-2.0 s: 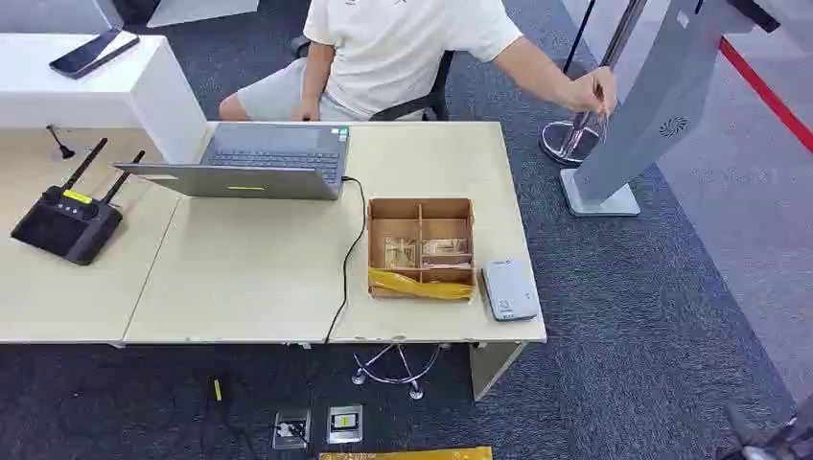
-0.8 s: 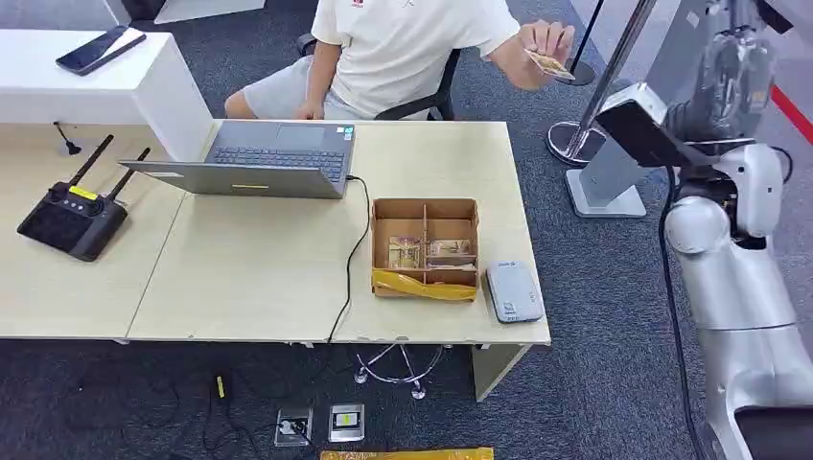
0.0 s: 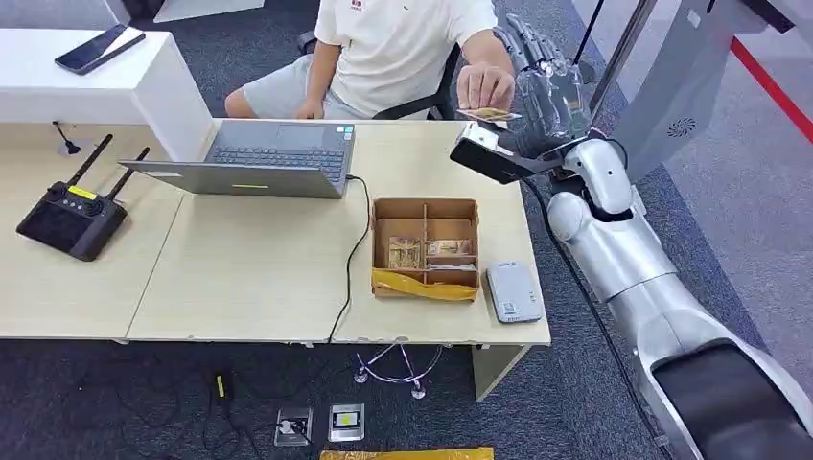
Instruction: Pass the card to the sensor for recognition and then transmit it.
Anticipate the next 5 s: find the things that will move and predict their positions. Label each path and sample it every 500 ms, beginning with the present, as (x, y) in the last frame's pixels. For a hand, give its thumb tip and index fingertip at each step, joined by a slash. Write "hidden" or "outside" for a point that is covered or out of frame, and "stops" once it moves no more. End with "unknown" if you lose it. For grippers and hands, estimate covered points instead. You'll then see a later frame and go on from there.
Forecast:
yellow printed card: (489, 114) (489, 97) (489, 107) (497, 142) (506, 177) (504, 216) (505, 242) (510, 251) (512, 260) (511, 270) (512, 280)
five-fingered robot hand: (492, 127)/(498, 29) (493, 102)/(493, 84) (494, 109)/(492, 97) (503, 145)/(499, 133) (512, 180)/(506, 169) (502, 220)/(497, 210) (499, 247)/(493, 237) (504, 255)/(498, 245) (507, 263)/(500, 253) (507, 273)/(500, 263) (508, 282)/(502, 271)
human hand on the right: (467, 108)/(474, 107) (474, 102)/(481, 102) (446, 158)/(455, 165) (440, 166)/(447, 175) (433, 175)/(440, 184) stops

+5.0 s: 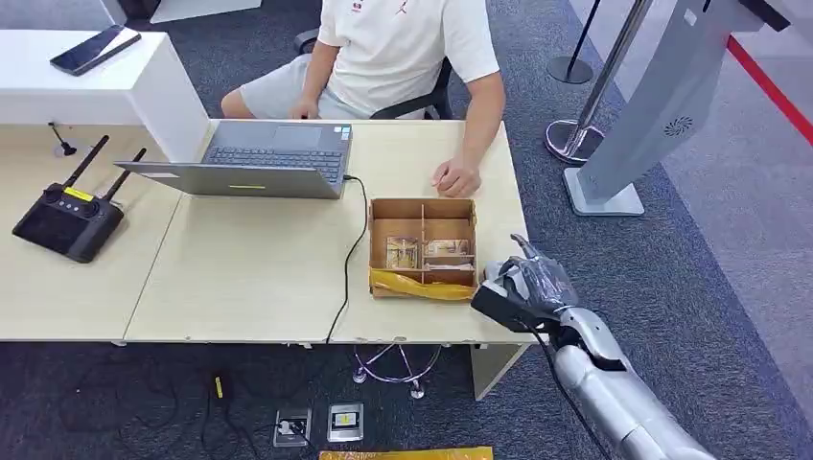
yellow printed card: (512, 280) (518, 283) (517, 282) (513, 209) (510, 135) (477, 97) (438, 97) hidden hidden hidden hidden
five-fingered robot hand: (508, 282)/(502, 271) (514, 288)/(508, 280) (514, 287)/(508, 278) (513, 215)/(506, 203) (511, 143)/(504, 128) (500, 113)/(498, 71) (483, 133)/(499, 55) (468, 189)/(491, 113) (461, 246)/(480, 177) (467, 255)/(485, 188) (473, 263)/(490, 199)
human hand on the left: (316, 117)/(307, 123) (316, 117)/(307, 123) (316, 117)/(307, 123) (316, 117)/(307, 123) (315, 117)/(306, 123) (315, 117)/(306, 123) (310, 114)/(299, 118) (306, 113)/(290, 119) (315, 113)/(300, 129) (329, 102)/(318, 116) (343, 90)/(337, 103)
human hand on the right: (433, 182)/(440, 191) (434, 182)/(440, 191) (434, 182)/(440, 191) (456, 152)/(450, 163) (478, 122)/(461, 136) (465, 97)/(447, 113) (392, 87)/(387, 103) (332, 88)/(334, 103) (343, 87)/(344, 103) (348, 86)/(348, 100) (354, 85)/(353, 97)

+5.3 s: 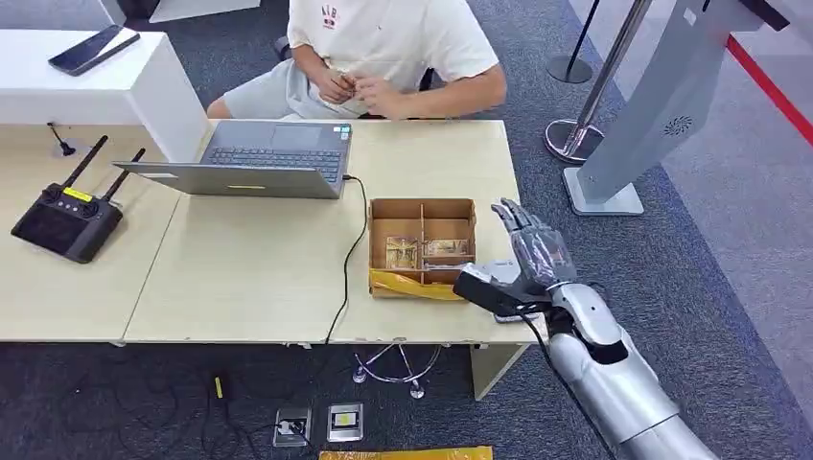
yellow printed card: (446, 248) (446, 248) (446, 248) (446, 248) (446, 248) (446, 248) (446, 248) (445, 248) (451, 234) (481, 171) (483, 107)
five-fingered robot hand: (476, 268)/(493, 206) (462, 267)/(473, 204) (454, 267)/(462, 206) (453, 269)/(460, 210) (451, 269)/(457, 211) (446, 268)/(452, 213) (438, 266)/(442, 222) (441, 260)/(447, 241) (449, 241)/(453, 228) (481, 176)/(483, 164) (484, 113)/(484, 100)
human hand on the left: (351, 83)/(348, 95) (342, 103)/(335, 113) (337, 116)/(328, 123) stops
human hand on the right: (357, 84)/(356, 95) (402, 135)/(405, 144) (430, 166)/(435, 173) (431, 167)/(436, 175) (432, 168)/(437, 175) (431, 164)/(437, 175) (429, 165)/(437, 175) (429, 165)/(437, 175) (432, 166)/(440, 176) (446, 139)/(442, 157) (456, 96)/(439, 121)

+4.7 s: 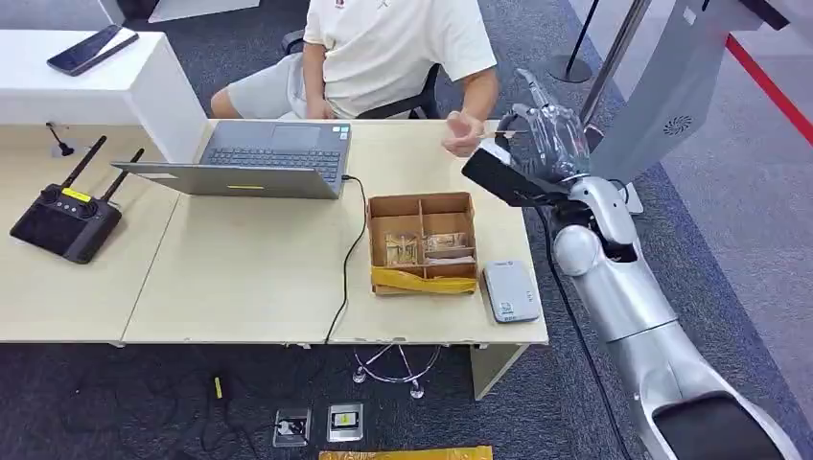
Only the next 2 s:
yellow printed card: (499, 133) (473, 89) (463, 126) (468, 152) (474, 174)
five-fingered robot hand: (500, 139)/(502, 127) (473, 95)/(473, 83) (458, 131)/(459, 101) (509, 139)/(526, 73) (612, 131)/(658, 37)
human hand on the right: (455, 121)/(443, 144) (456, 79)/(436, 105) (453, 119)/(462, 129) (471, 142)/(480, 150) (488, 156)/(494, 164)

